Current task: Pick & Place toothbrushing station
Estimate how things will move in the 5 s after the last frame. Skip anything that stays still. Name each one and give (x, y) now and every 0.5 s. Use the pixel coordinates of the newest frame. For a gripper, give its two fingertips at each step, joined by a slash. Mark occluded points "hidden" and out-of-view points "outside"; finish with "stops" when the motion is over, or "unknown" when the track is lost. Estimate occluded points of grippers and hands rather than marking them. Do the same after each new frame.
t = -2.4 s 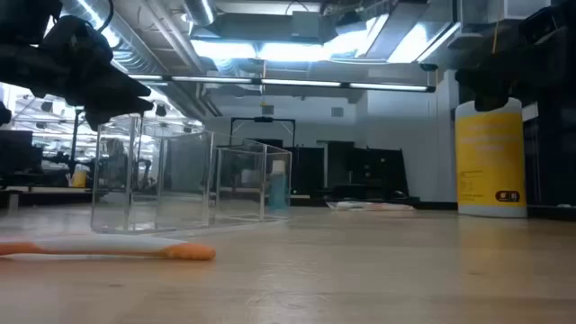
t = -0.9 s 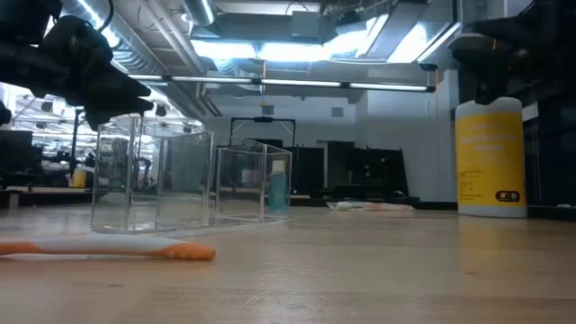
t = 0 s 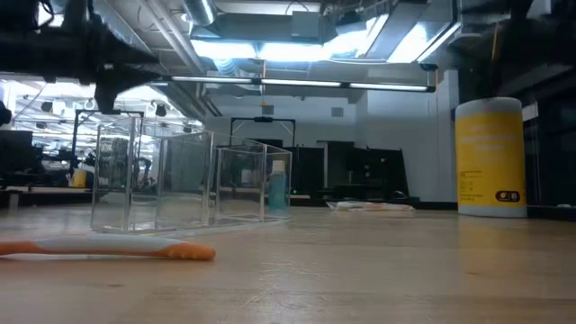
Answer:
robot's left gripper: (162, 75)/(161, 61) (145, 2)/outside outside (204, 56)/(210, 56) (245, 118)/(262, 114) (259, 147)/(274, 148) (264, 154)/(282, 157) (269, 156)/(288, 157) (271, 169)/(288, 170) (272, 172)/(286, 173) (270, 172)/(276, 172)
robot's right gripper: (455, 9)/(443, 41) outside outside outside/(465, 14) outside/(487, 22) outside/(492, 12) outside/(489, 3) stops

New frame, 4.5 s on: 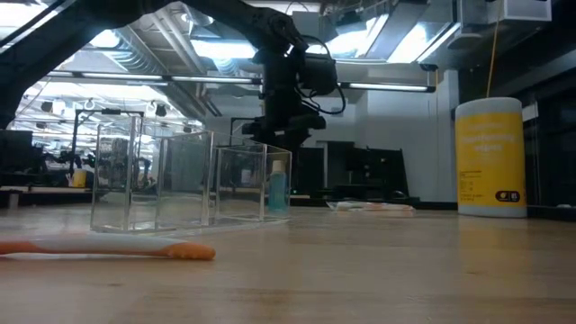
small blue mouthwash bottle: (278, 187) (277, 187) (265, 151) (247, 115) (226, 86) (213, 85) (211, 120) (210, 135) (210, 147) (203, 161) (203, 167)
robot's left gripper: (272, 172)/(286, 173) (270, 172)/(276, 172) (266, 150)/(272, 150) (216, 65)/(223, 64) (183, 42)/(195, 37) (196, 65)/(208, 60) (199, 102)/(210, 100) (193, 116)/(206, 115) (198, 122)/(211, 121) (186, 141)/(199, 140) (190, 141)/(203, 141)
robot's right gripper: outside/(489, 0) outside/(489, 0) outside/(487, 1) outside outside stops

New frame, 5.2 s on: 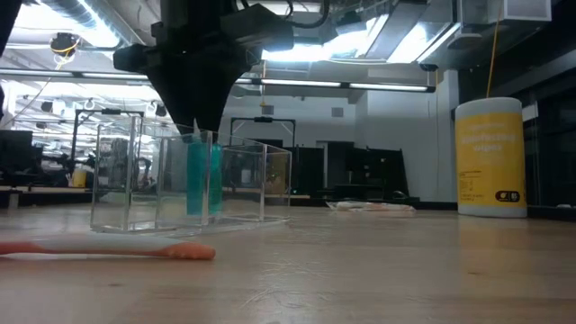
robot's left gripper: (191, 142)/(204, 141) (187, 141)/(211, 141) (194, 141)/(216, 140) (235, 81)/(253, 79) outside outside outside outside outside stops

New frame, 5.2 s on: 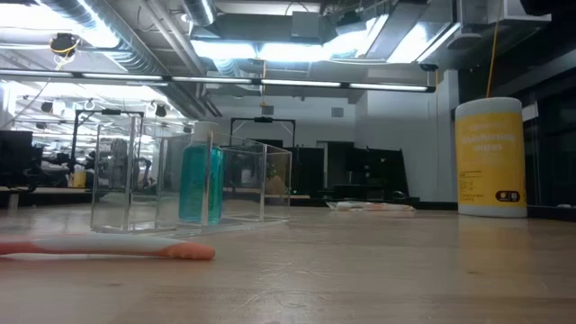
small blue mouthwash bottle: hidden hidden hidden (267, 26) (256, 69) (246, 86) (236, 104) (234, 123) (234, 145) (235, 167) (228, 172)
robot's left gripper: outside outside (126, 2)/outside (137, 39)/(149, 34) (134, 35)/(145, 31) (127, 60)/(138, 56) (127, 74)/(139, 70) stops
robot's right gripper: outside outside outside outside (259, 24)/(250, 31) (244, 38)/(238, 46) (236, 61)/(230, 68) (232, 90)/(227, 94) (225, 103)/(220, 107) (231, 129)/(225, 131) (224, 125)/(218, 128)

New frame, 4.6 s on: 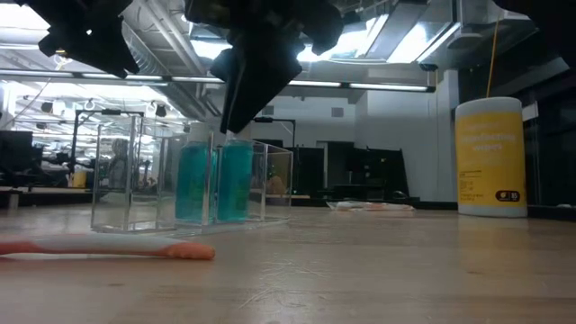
orange and white toothbrush: (95, 248) (95, 248) (95, 248) (95, 248) (95, 248) (95, 248) (95, 248) (95, 248) (95, 248) (92, 248) (94, 235)
robot's left gripper: (128, 77)/(139, 73) (128, 77)/(139, 73) (127, 77)/(138, 73) (127, 77)/(138, 73) (127, 77)/(138, 73) (124, 40)/(129, 28) (51, 106)/(46, 86) outside outside outside outside
robot's right gripper: (231, 128)/(225, 131) (222, 124)/(217, 127) (217, 122)/(213, 126) (211, 113)/(208, 118) (205, 66)/(205, 74) outside outside outside outside outside outside

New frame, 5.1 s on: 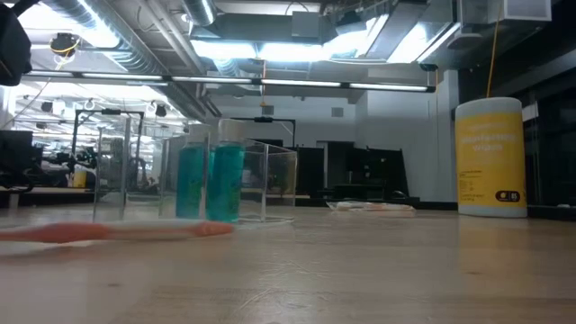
orange and white toothbrush: (95, 232) (249, 272) (285, 271) (311, 274) (322, 276) stops
plastic-wrapped toothbrush: hidden hidden hidden hidden hidden hidden hidden (55, 137) (158, 37) (189, 34) (170, 48)
robot's left gripper: outside outside outside outside outside outside outside (64, 132)/(64, 132) (170, 4)/(170, 4) outside (190, 3)/(190, 3)

